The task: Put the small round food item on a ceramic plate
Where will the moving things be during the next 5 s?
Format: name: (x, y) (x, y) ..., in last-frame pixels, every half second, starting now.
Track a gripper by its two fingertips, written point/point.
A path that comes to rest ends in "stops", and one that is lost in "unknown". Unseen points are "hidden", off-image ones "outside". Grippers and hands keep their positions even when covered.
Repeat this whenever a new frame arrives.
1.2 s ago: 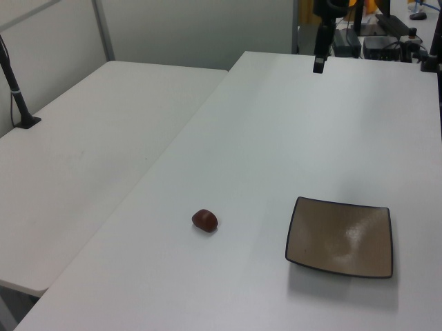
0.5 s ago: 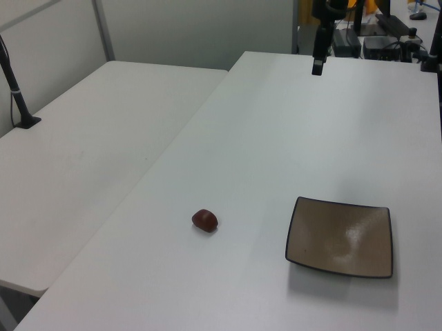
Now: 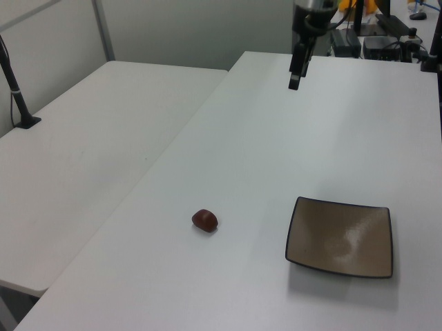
small round reddish-brown food item: (205, 221) (205, 221) (205, 221) (205, 221) (205, 221) (205, 221) (205, 221) (205, 221) (206, 220) (206, 217) (204, 206)
gripper: (301, 77)/(293, 89) (277, 87)/(263, 97) (243, 116)/(222, 123) (219, 160)/(197, 170) (212, 184)/(191, 197) (211, 197)/(190, 211) (211, 202)/(190, 218) (212, 206)/(191, 222) (209, 212)/(193, 224) (205, 216)/(197, 223) (201, 205)/(192, 211)

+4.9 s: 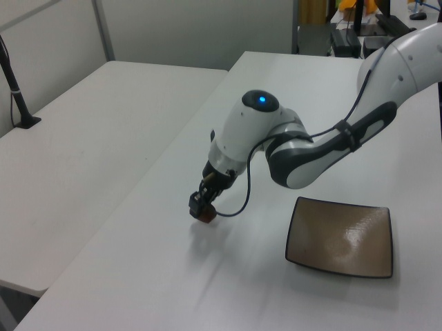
small round reddish-brown food item: (204, 212) (207, 170) (247, 139) (292, 138) (327, 162) (358, 196) (350, 225) (348, 235) (349, 240) stops
gripper: (202, 209)/(193, 215) (205, 169)/(196, 174) (244, 134)/(233, 140) (291, 134)/(285, 141) (331, 162)/(329, 171) (351, 197)/(352, 207) (344, 225)/(344, 236) (342, 231)/(341, 241) (342, 224)/(341, 245) (325, 180)/(319, 199) (321, 91)/(307, 102)

